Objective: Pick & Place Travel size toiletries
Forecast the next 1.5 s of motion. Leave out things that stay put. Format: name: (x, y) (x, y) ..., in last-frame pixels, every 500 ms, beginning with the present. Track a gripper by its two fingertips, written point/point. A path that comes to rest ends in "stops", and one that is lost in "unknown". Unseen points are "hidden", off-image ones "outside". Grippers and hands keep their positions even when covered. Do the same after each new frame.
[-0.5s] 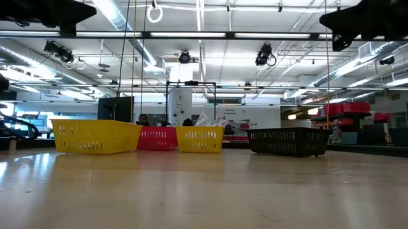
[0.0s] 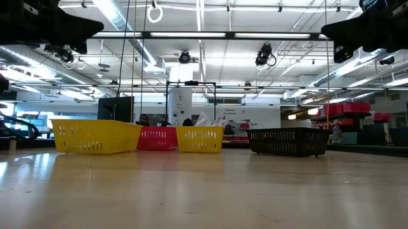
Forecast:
robot's left gripper: (103, 26)/(102, 25) (107, 45)/(107, 44) stops
robot's right gripper: (322, 31)/(322, 31) (323, 36)/(323, 36) (322, 48)/(322, 48) (317, 59)/(317, 59)

